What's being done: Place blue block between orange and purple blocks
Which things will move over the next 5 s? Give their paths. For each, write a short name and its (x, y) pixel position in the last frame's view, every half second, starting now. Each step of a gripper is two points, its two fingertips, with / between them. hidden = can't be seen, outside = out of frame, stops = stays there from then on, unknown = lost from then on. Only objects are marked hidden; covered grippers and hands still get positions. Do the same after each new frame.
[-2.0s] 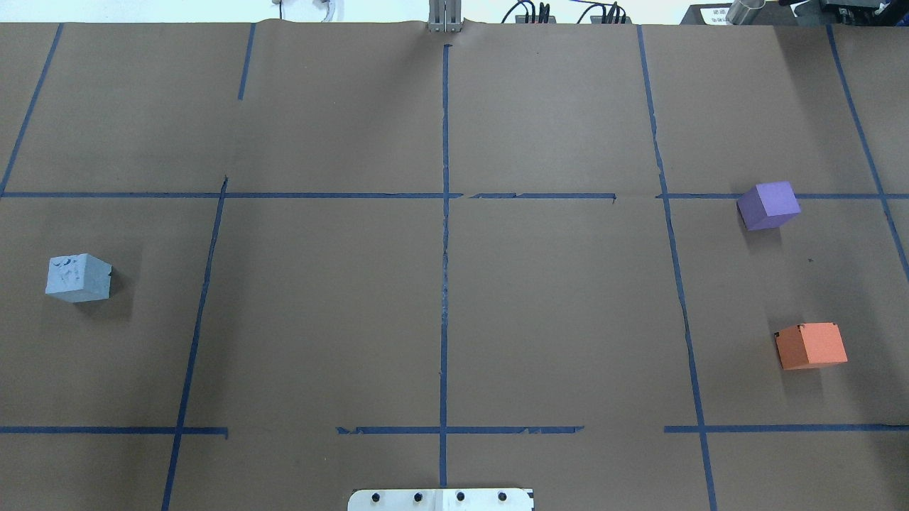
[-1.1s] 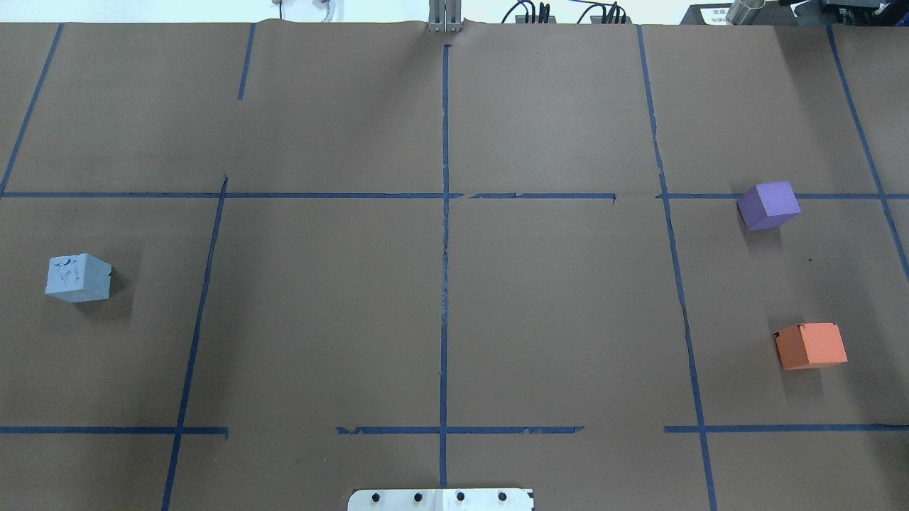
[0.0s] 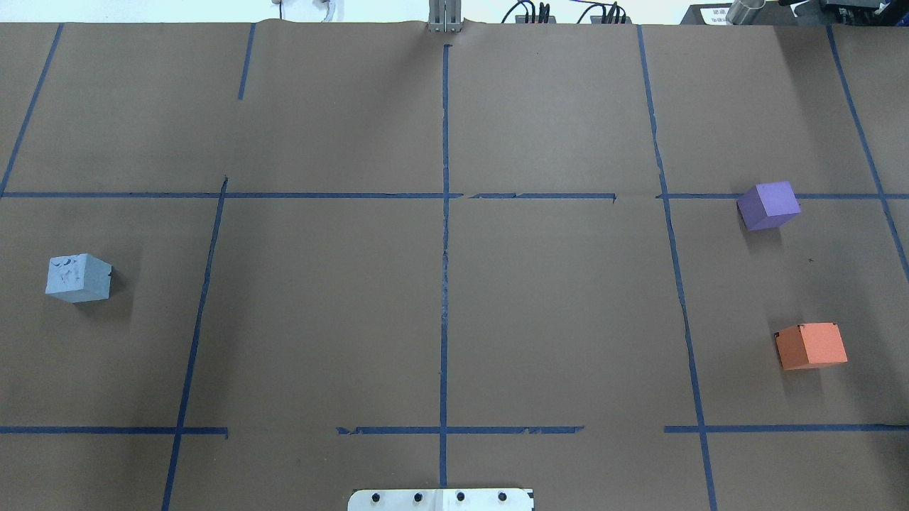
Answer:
light blue block: (78, 278) (78, 278) (78, 278) (78, 278) (78, 278) (110, 272) (226, 236) (297, 243) (369, 250) (440, 256) (446, 257)
robot's left gripper: outside outside outside/(10, 274) (28, 271)/(85, 262) (52, 281)/(107, 275) (78, 281)/(117, 278) (215, 241)/(246, 242) (356, 252)/(388, 257) (417, 261)/(450, 264) (429, 260)/(461, 263) (427, 260)/(460, 263)

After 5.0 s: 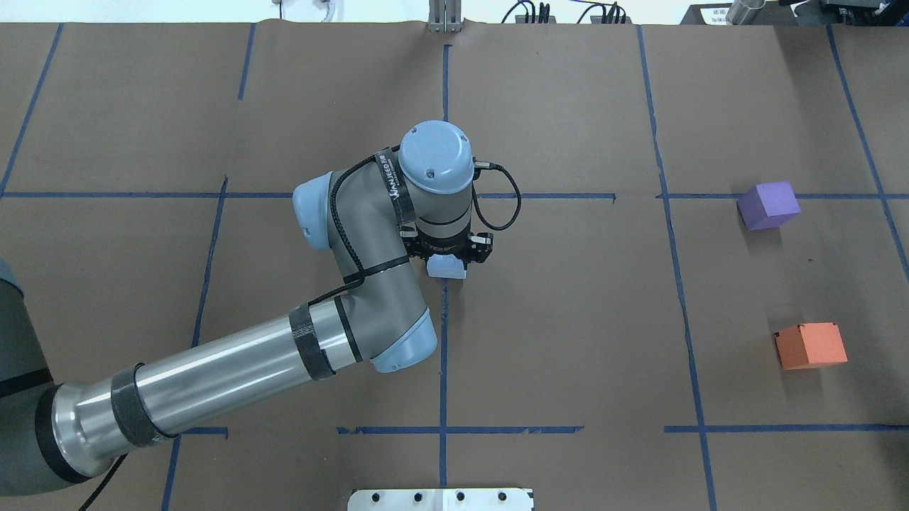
robot's left gripper: (428, 260)/(460, 262) (419, 257)/(469, 261) (398, 229)/(453, 231) (280, 230)/(338, 232) (157, 240)/(214, 250) (98, 242)/(156, 257) (91, 243)/(149, 258) stops
robot's right gripper: outside outside (908, 267)/outside (756, 231)/(804, 235) (579, 248)/(634, 257) (470, 257)/(527, 264) (432, 255)/(487, 260) (414, 255)/(466, 257) stops

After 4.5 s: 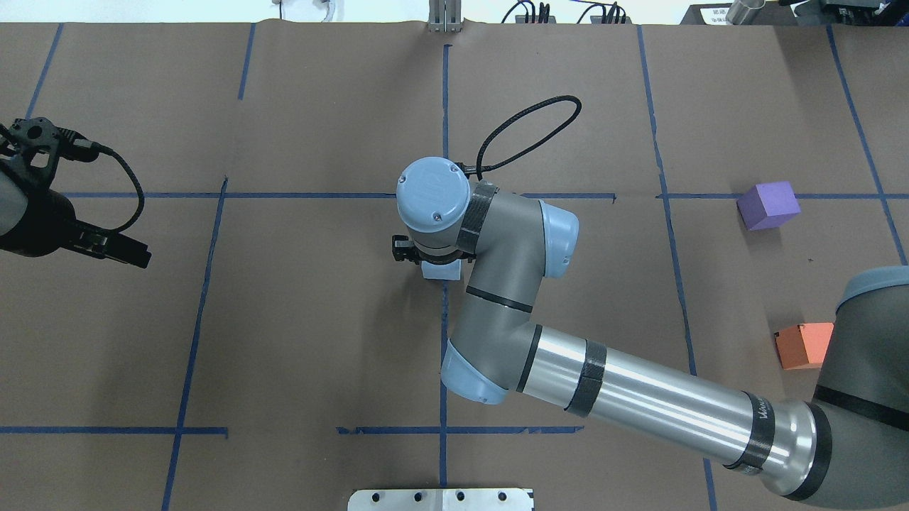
light blue block: (442, 257) (443, 253) (444, 249) (464, 242) (672, 235) (773, 255) (796, 263) (801, 268) (795, 268) (789, 267) (783, 267)
robot's left gripper: (87, 244)/(146, 259) (86, 245)/(145, 260) (84, 246)/(143, 261) (76, 249)/(135, 264) stops
robot's right gripper: (417, 259)/(465, 258) (418, 259)/(462, 257) (423, 255)/(455, 254) (490, 232)/(524, 233) (642, 235)/(677, 231) (752, 258)/(787, 253) (773, 267)/(807, 263) (774, 270)/(807, 267) (763, 267)/(796, 264) (758, 270)/(791, 266) (751, 269)/(799, 264)

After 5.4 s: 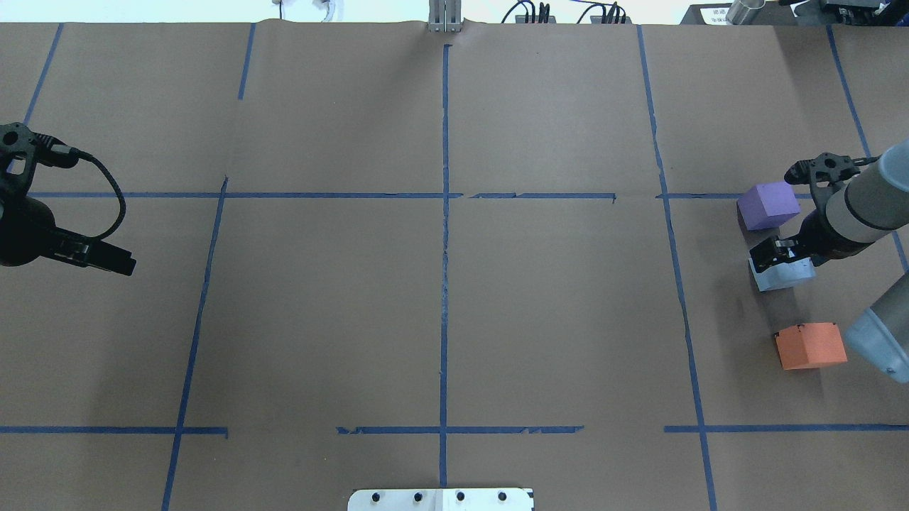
robot's left gripper: (70, 252)/(130, 267) (48, 257)/(107, 274) outside/(16, 260) outside outside outside outside outside stops
robot's right gripper: (755, 267)/(808, 261) (814, 246)/(871, 240) outside outside outside outside stops

